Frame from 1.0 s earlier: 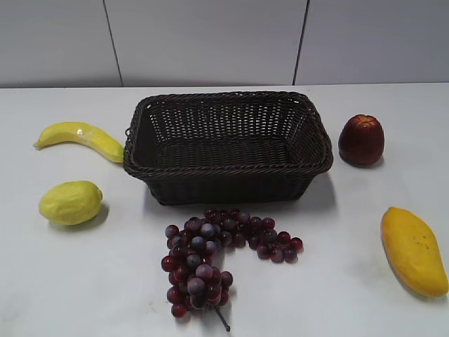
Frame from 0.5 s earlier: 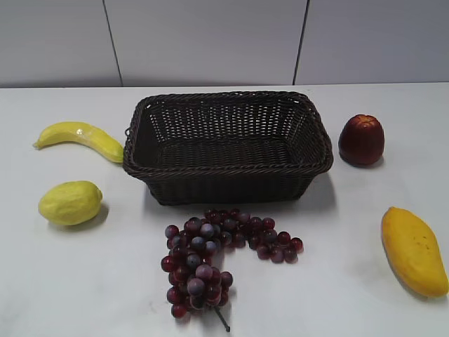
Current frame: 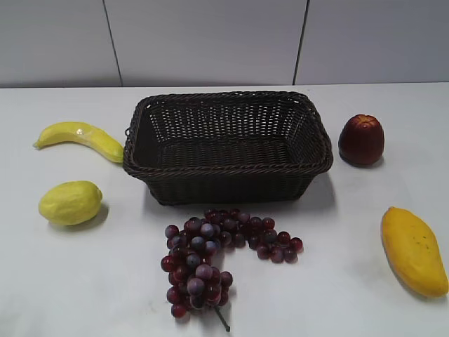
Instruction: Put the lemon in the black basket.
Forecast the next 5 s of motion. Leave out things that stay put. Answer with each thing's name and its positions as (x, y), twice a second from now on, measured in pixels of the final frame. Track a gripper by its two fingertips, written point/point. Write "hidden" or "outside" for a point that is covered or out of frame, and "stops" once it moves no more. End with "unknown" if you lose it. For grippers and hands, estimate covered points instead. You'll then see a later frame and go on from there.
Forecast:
yellow lemon: (71, 203) (71, 203) (69, 202) (67, 200) (75, 179) (109, 87) (160, 121) (183, 144) (179, 140) (180, 144) (181, 148)
robot's left gripper: outside outside/(26, 157) (50, 159)/(67, 186) (64, 179)/(77, 205) (63, 177)/(77, 199) (75, 59)/(103, 76) (174, 104)/(200, 121) (172, 98)/(204, 117) (117, 68)/(151, 87) outside outside

